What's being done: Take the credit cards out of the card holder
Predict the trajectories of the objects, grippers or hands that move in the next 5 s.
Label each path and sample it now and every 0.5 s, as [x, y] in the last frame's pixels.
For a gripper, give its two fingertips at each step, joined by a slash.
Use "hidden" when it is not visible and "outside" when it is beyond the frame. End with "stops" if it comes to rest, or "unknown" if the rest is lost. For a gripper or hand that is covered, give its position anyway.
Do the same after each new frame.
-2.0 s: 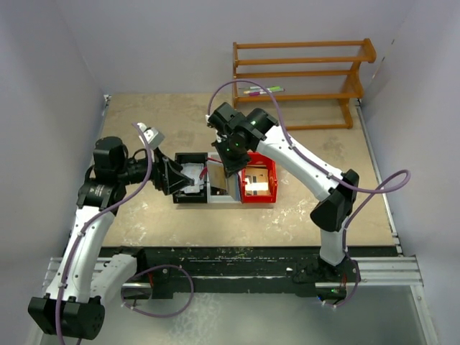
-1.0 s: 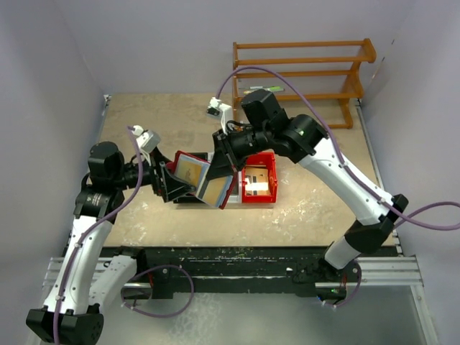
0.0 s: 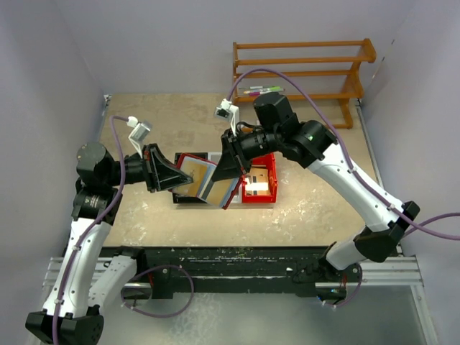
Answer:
red card holder: [206, 180] [205, 175] [202, 166] [202, 166] [202, 165] [202, 165] [201, 166] stops
gold credit card: [190, 177] [191, 173] [191, 167] [191, 166] [191, 166] [191, 166] [191, 167] [193, 169] [197, 172] stops
gold card with black stripe: [217, 189] [218, 182] [215, 175] [215, 174] [215, 174] [215, 174] [215, 175] [212, 175] [212, 179] stops
robot's left gripper: [192, 177]/[192, 178] [193, 174]/[193, 174] [193, 165]/[193, 166] stops
robot's right gripper: [212, 178]/[214, 175] [226, 159]/[242, 141] [207, 166]/[215, 160] [197, 168]/[199, 166] [200, 175]/[203, 173] [197, 173]/[199, 172] [197, 174]/[197, 174] [198, 174]/[198, 174] [203, 178]/[203, 178] [204, 180]/[204, 179] [205, 174]/[204, 173]

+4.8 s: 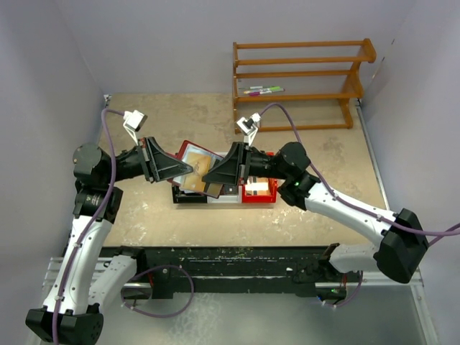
red card holder: [200, 168] [199, 168] [199, 169] [199, 168] [187, 158] [188, 162] [189, 165] [192, 169] [197, 177] [200, 184] [204, 178]
gold credit card: [198, 172] [198, 172] [203, 173] [212, 175] [250, 169] [260, 177] stops
gold card with black stripe: [214, 180] [213, 180] [214, 180] hidden [199, 165] [199, 169] [200, 172] [204, 177] [210, 186] [212, 195] [212, 192]
robot's left gripper: [192, 167]/[192, 167] [192, 167]/[192, 168] [192, 168]/[192, 168] [192, 167]/[192, 167] [185, 157]/[186, 157] [184, 162]/[185, 163] [185, 165]/[185, 165] [186, 166]/[186, 166] [191, 176]/[191, 176] [191, 184]/[191, 185] [190, 176]/[187, 197]
robot's right gripper: [203, 176]/[202, 176] [206, 171]/[206, 171] [210, 171]/[210, 171] [221, 173]/[221, 173] [257, 168]/[257, 168] [267, 171]/[267, 171] [260, 178]/[260, 178] [255, 163]/[268, 163] [211, 155]/[220, 138] [192, 183]/[192, 178] [199, 180]/[199, 179]

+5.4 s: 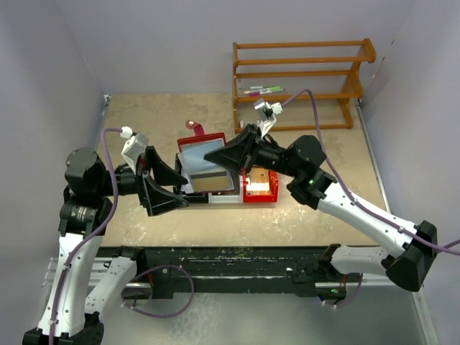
red card holder: [206, 163] [190, 164] [189, 161] [183, 163] [187, 163] [190, 165] [190, 169] [192, 164] [201, 163] [204, 163] [205, 165]
gold card with black stripe: [211, 182] [190, 181] [189, 180] [185, 182] [187, 180] [188, 179] [188, 181] [187, 177] [191, 173] stops
robot's left gripper: [188, 180]/[188, 200] [186, 173]/[191, 185] [174, 165]/[187, 186] [187, 180]/[188, 183] [189, 177]/[190, 178] [190, 181]/[190, 182] [190, 185]/[190, 186] [189, 181]/[191, 190] [191, 180]/[192, 182] [193, 177]/[193, 178] [193, 177]/[193, 178]
robot's right gripper: [204, 155]/[204, 155] [190, 154]/[190, 154] [190, 151]/[190, 151] [185, 153]/[185, 153] [182, 165]/[187, 151] [190, 166]/[191, 163] [186, 162]/[190, 153] [190, 153]/[190, 153] [206, 153]/[206, 153] [210, 156]/[210, 156] [212, 162]/[214, 160]

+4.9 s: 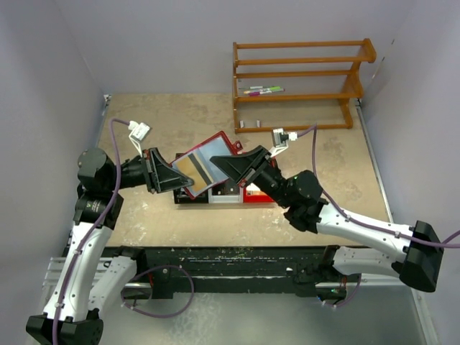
red card holder: [205, 165] [204, 165] [205, 169] [215, 171] [218, 166] [212, 169] [207, 173] [204, 175] [205, 176] [205, 174] [203, 181]
gold card with black stripe: [195, 172] [193, 171] [194, 175] [201, 173] [202, 166] [197, 168] [195, 173] stops
robot's right gripper: [211, 158]/[211, 158] [209, 153]/[211, 151] [212, 170]/[212, 169] [225, 178]/[225, 178] [222, 167]/[222, 167] [219, 171]/[219, 171] [226, 167]/[229, 166] [220, 156]/[224, 154] [203, 176]/[206, 174] [203, 178]/[205, 176] [203, 186]/[203, 186]

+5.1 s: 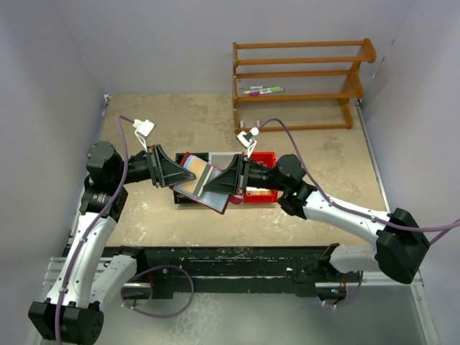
red card holder: [203, 183] [201, 181] [201, 183] [200, 182] [199, 181] [199, 182] [198, 182] [199, 183] [199, 180] [199, 175] [193, 168]
gold card with black stripe: [195, 177] [195, 178] [195, 180] [195, 179] [194, 179] [194, 179] [195, 181] [200, 185] [206, 187] [214, 188] [242, 169]
robot's left gripper: [195, 174]/[195, 175] [195, 178]/[194, 179] [194, 179]/[194, 180] [194, 179]/[194, 179] [194, 178]/[194, 178] [193, 179]/[194, 180] [194, 179]/[194, 180] [194, 179]/[194, 179] [194, 180]/[194, 180] [192, 173]/[192, 174] [187, 163]/[188, 164]
robot's right gripper: [204, 186]/[204, 186] [204, 182]/[203, 181] [204, 180]/[204, 180] [208, 183]/[206, 183] [205, 181]/[204, 181] [204, 181]/[203, 181] [203, 181]/[203, 181] [210, 186]/[210, 186] [215, 190]/[215, 190] [219, 190]/[219, 190] [250, 172]/[250, 172]

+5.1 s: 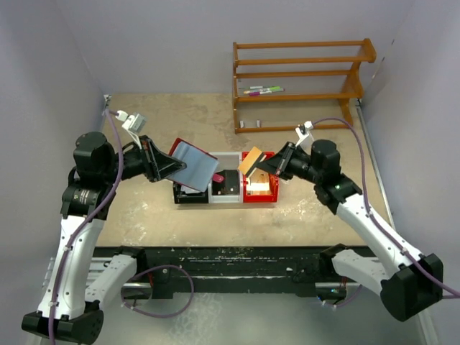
red card holder: [191, 165] [190, 170] [194, 175] [196, 174] [197, 176] [199, 181] [204, 185] stops
gold card with black stripe: [252, 162] [262, 173] [262, 182] [258, 178] stops
robot's left gripper: [184, 162]/[186, 163] [183, 167]/[185, 168] [186, 171]/[187, 173] [188, 171]/[189, 172] [190, 172]/[190, 173] [189, 173]/[190, 175] [189, 176]/[190, 179] stops
robot's right gripper: [257, 165]/[257, 165] [266, 172]/[266, 172] [253, 172]/[264, 173] [225, 153]/[240, 148] [211, 180]/[211, 168] [203, 181]/[203, 181] [209, 184]/[209, 184] stops

